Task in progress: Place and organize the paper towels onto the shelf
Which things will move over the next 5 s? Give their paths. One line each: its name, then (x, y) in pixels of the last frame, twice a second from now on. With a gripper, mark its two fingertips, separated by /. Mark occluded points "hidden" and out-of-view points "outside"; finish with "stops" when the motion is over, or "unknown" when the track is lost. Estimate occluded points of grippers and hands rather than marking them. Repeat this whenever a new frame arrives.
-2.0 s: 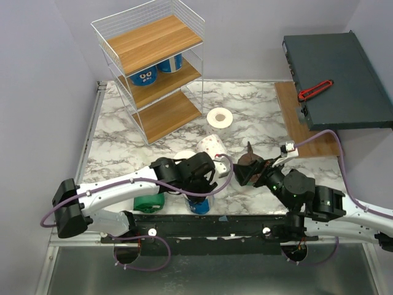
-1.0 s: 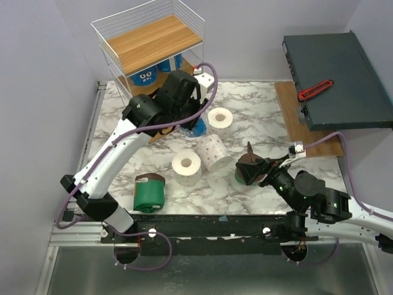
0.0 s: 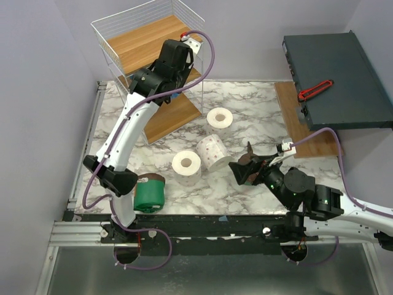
blue wrapped paper roll: (170, 82) (166, 79) hidden hidden (163, 77) (164, 77) (165, 75) (168, 72) (172, 69) stops
robot's left gripper: (168, 77)/(175, 81) (170, 74)/(176, 77) (165, 65)/(179, 72) (165, 68)/(184, 78) (173, 91)/(175, 91) (165, 101)/(165, 101) (164, 91)/(164, 91) (169, 86)/(169, 86) (173, 81)/(173, 81) (174, 83)/(175, 83) (163, 88)/(166, 87)
robot's right gripper: (230, 161)/(250, 156) (230, 161)/(250, 155) (232, 161)/(251, 156) (230, 162)/(249, 157) (230, 164)/(248, 158) (234, 165)/(252, 159) stops

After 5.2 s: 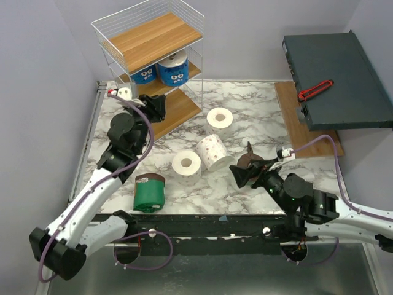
robot's left gripper: (157, 95)/(162, 94) (134, 115)/(144, 112) (135, 131)/(145, 127) (136, 143)/(145, 140) (140, 147)/(149, 145) (142, 150)/(152, 147) (143, 150)/(152, 147) (144, 150)/(160, 144) (139, 159)/(157, 148) (147, 160)/(164, 153) (156, 162)/(173, 160)
robot's right gripper: (231, 165)/(249, 159) (212, 146)/(232, 143) (187, 89)/(200, 91) (191, 76)/(199, 78) (181, 74)/(188, 75) (180, 77)/(188, 79) (195, 86)/(208, 87) (223, 120)/(241, 125) (234, 133)/(254, 138) (233, 139)/(252, 142) (235, 145)/(253, 148)

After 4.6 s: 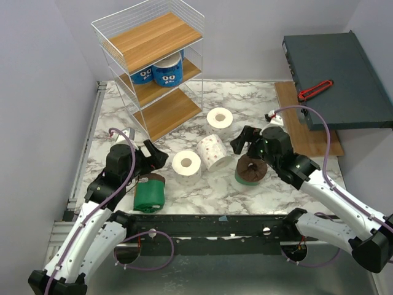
green and brown wrapped roll: (251, 169) (251, 169) (251, 169) (251, 169) (251, 169) (249, 168) (246, 166) (243, 163) (230, 155) (211, 155) (205, 152)
robot's left gripper: (150, 160)/(167, 155) (157, 163)/(174, 161) (159, 164)/(175, 161) (162, 167)/(177, 164) (164, 168)/(179, 164) (165, 168)/(180, 165) (166, 169)/(181, 166) (166, 170)/(181, 166) (166, 166)/(181, 163) (158, 150)/(170, 149) (162, 147)/(168, 154)
robot's right gripper: (232, 142)/(252, 145) (237, 144)/(254, 147) (251, 153)/(272, 159) (254, 161)/(272, 167) (252, 169)/(270, 176) (252, 172)/(267, 180) (253, 173)/(263, 178) (245, 164)/(255, 168) (238, 153)/(248, 154) (219, 149)/(224, 148) (209, 141)/(209, 140)

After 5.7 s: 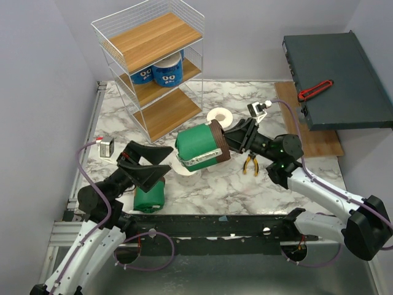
green and brown wrapped roll: (203, 146) (203, 145) (203, 145) (204, 144) (207, 142) (210, 142) (210, 143) (204, 144) (189, 144) (183, 127) (185, 113)
robot's left gripper: (171, 149)/(170, 164) (178, 148)/(174, 163) (186, 153)/(180, 168) (195, 150)/(190, 164) (201, 145)/(199, 157) (204, 145)/(204, 152) (206, 143)/(206, 149) (205, 148)/(205, 151) (190, 150)/(192, 153) (179, 135)/(184, 137) (185, 117)/(192, 119)
robot's right gripper: (213, 136)/(211, 136) (213, 136)/(210, 136) (213, 135)/(210, 135) (213, 136)/(210, 136) (215, 135)/(213, 135) (218, 135)/(215, 135) (218, 135)/(217, 135) (217, 139)/(215, 138) (221, 135)/(227, 134) (231, 136)/(246, 138) (233, 146)/(250, 148)

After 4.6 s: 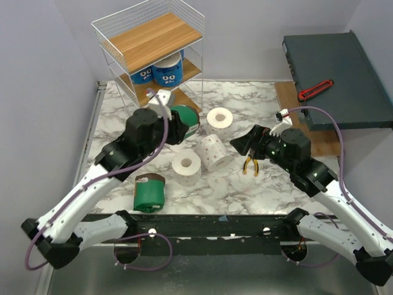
green and brown wrapped roll: (182, 123) (185, 111) (189, 106) hidden hidden (187, 108) (188, 112) (188, 112) (187, 109) (187, 108) (186, 106)
robot's left gripper: (181, 124)/(187, 126) (190, 111)/(196, 114) (196, 106)/(202, 108) (187, 107)/(193, 109) (189, 104)/(195, 106) (188, 105)/(194, 107) (187, 103)/(198, 107) (185, 101)/(198, 105) (186, 105)/(197, 108) (197, 117)/(198, 117) (198, 121)/(198, 121)
robot's right gripper: (232, 141)/(248, 143) (234, 148)/(251, 150) (237, 149)/(254, 150) (239, 149)/(256, 150) (240, 150)/(257, 150) (241, 149)/(259, 149) stops

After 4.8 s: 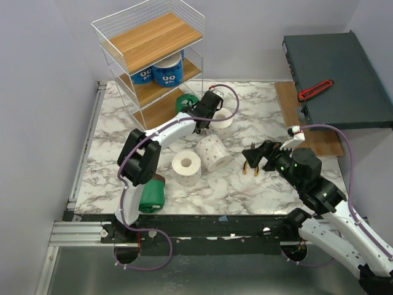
blue wrapped paper roll: (167, 69) (167, 69) (167, 69) (167, 69) (167, 69) (168, 77) (171, 82) (174, 87) (176, 91) (177, 95) (177, 95)
green and brown wrapped roll: (187, 108) (183, 103) (181, 100) (179, 98) (178, 97) (179, 104) (183, 109) (187, 114) (189, 119) (190, 122) (190, 122)
white wire shelf with wooden boards: (155, 71) (155, 71) (155, 71) (155, 71) (155, 71) (157, 72) (160, 75) (164, 77) (167, 81) (168, 84) (168, 84)
white paper roll: (187, 167) (187, 167) (187, 167) (187, 167) (187, 167) (187, 167) (187, 167) (187, 167) (186, 169) (184, 175) (183, 176)
robot's left gripper: (200, 120)/(200, 120) (191, 117)/(191, 117) (187, 114)/(187, 114) (182, 110)/(182, 110) (179, 112)/(179, 112) (172, 123)/(175, 124) (175, 137)/(181, 141) (173, 135)/(184, 141) (176, 140)/(189, 146) (176, 146)/(191, 151) (174, 146)/(189, 149)
robot's right gripper: (244, 150)/(261, 151) (244, 150)/(261, 151) (243, 150)/(260, 151) (243, 150)/(260, 151) (243, 150)/(261, 151) (243, 150)/(260, 151) (241, 151)/(258, 151) (242, 150)/(259, 151) (241, 153)/(259, 154) (240, 153)/(257, 154) (235, 150)/(252, 152)

